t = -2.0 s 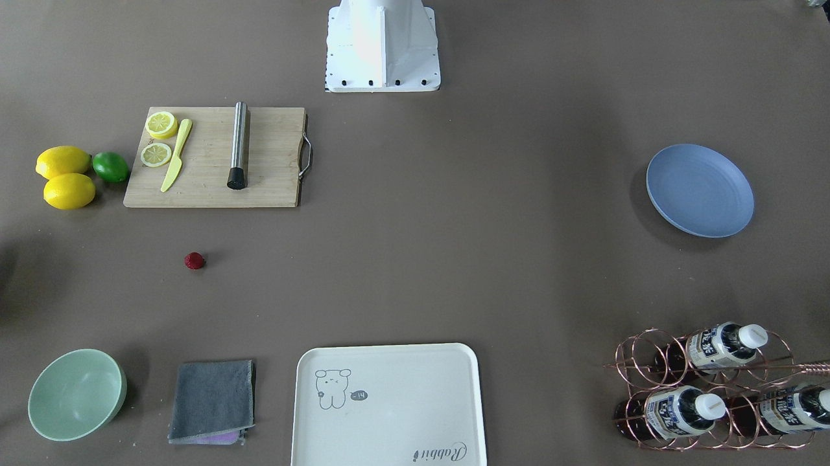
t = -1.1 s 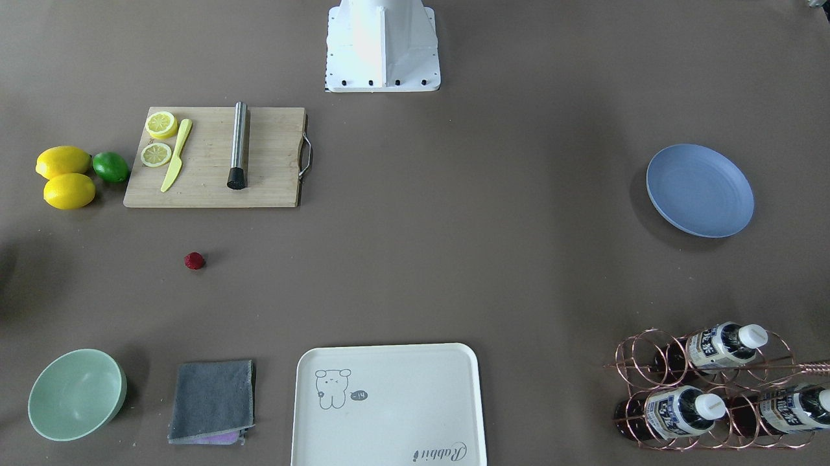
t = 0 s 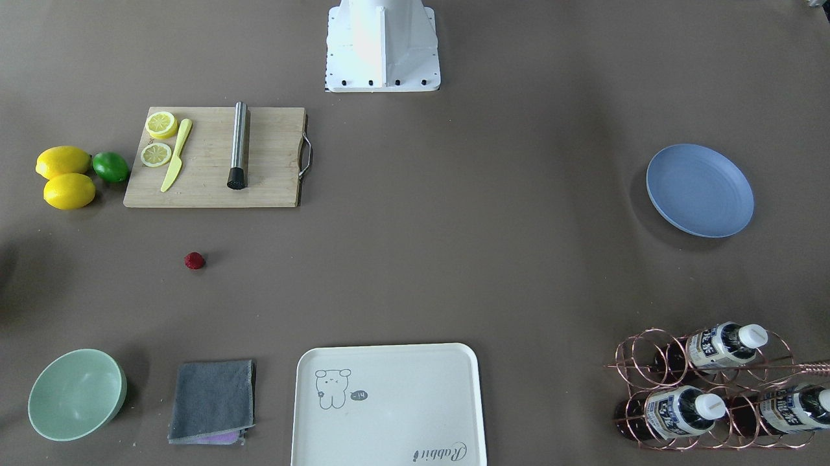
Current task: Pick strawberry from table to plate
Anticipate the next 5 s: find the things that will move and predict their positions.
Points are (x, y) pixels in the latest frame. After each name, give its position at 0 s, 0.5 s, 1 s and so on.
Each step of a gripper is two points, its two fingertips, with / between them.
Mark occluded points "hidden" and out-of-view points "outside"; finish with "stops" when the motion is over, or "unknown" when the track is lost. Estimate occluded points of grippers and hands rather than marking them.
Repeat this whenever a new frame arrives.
blue plate: (700, 190) (700, 190) (700, 190) (700, 190) (700, 190) (700, 190) (700, 190) (700, 190) (700, 190) (693, 194) (684, 198)
robot's left gripper: outside outside outside outside/(806, 169) (805, 197)/(766, 194) (778, 204)/(742, 201) (763, 203)/(733, 200) (761, 202)/(733, 198) (757, 201)/(733, 198) (739, 200)/(735, 199) (720, 204)/(718, 204)

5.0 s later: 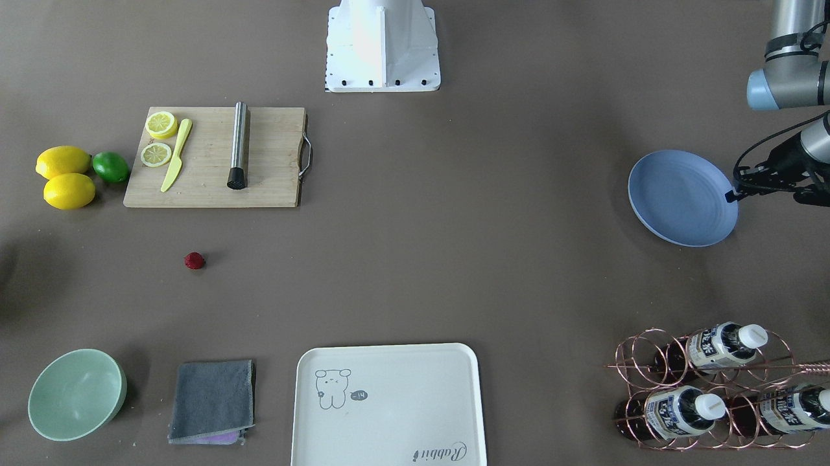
blue plate: (683, 198) (586, 204) (500, 205) (438, 195) (396, 188) (389, 190) (382, 192) stops
red strawberry: (195, 260) (195, 260) (195, 260) (195, 260) (196, 260) (198, 260) (201, 260) (246, 246) (318, 221) (345, 204) (372, 187)
robot's left gripper: (717, 205)/(715, 205) (644, 206)/(643, 206) (539, 197)/(538, 197) (461, 178)/(459, 178) (436, 174)/(435, 174) (430, 173)/(426, 173) (447, 171)/(418, 175) (478, 180)/(442, 184) (548, 197)/(510, 198) (610, 210)/(570, 210) (625, 211)/(584, 210)
robot's right gripper: outside (0, 208)/outside (103, 220)/(48, 230) (190, 230)/(141, 238) (211, 251)/(169, 260) (210, 258)/(176, 264) (214, 259)/(198, 263) (272, 245)/(256, 248) (349, 212)/(334, 214) (379, 189)/(365, 191) (385, 185)/(365, 189)

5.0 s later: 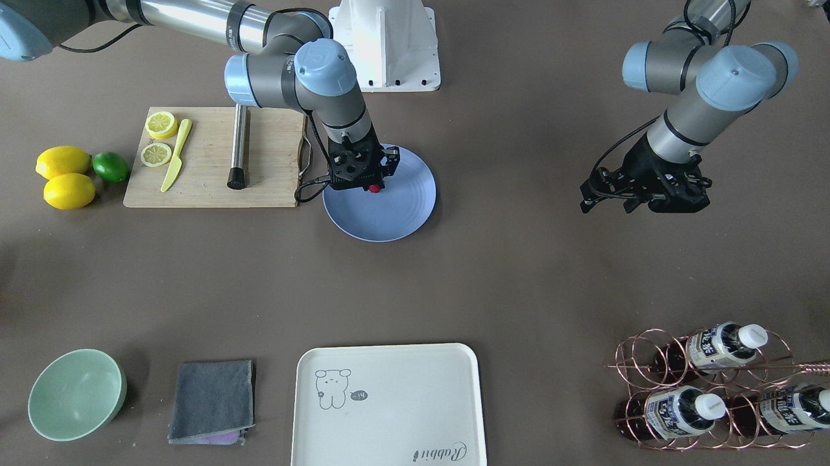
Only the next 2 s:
robot's left gripper: (626, 210)/(586, 210) (688, 210)/(646, 206) (810, 206)/(762, 198) outside outside
robot's right gripper: (385, 186)/(363, 189) (321, 198)/(274, 206) (122, 225)/(68, 240) outside outside

